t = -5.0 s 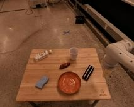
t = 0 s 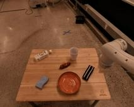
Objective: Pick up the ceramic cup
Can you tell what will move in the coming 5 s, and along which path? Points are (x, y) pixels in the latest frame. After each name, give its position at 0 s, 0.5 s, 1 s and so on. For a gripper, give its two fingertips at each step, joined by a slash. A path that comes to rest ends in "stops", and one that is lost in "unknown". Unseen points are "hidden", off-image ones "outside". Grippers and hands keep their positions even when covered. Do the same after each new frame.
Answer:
robot's right gripper: (100, 73)/(97, 65) (99, 73)/(97, 65) (99, 73)/(97, 65) (99, 73)/(97, 65) (97, 73)/(95, 65) (97, 73)/(94, 65) (98, 73)/(95, 64) (98, 73)/(95, 65) (97, 71)/(94, 63) (97, 71)/(94, 63) (93, 71)/(90, 63)

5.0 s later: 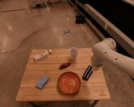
robot's right gripper: (93, 71)/(90, 63) (93, 69)/(90, 61) (92, 68)/(90, 61) (90, 65)/(88, 58) (87, 61)/(84, 54) (87, 61)/(84, 55) (86, 61)/(83, 54) (83, 59)/(81, 52) (82, 58)/(79, 52) (79, 58)/(76, 52) (78, 59)/(76, 52)

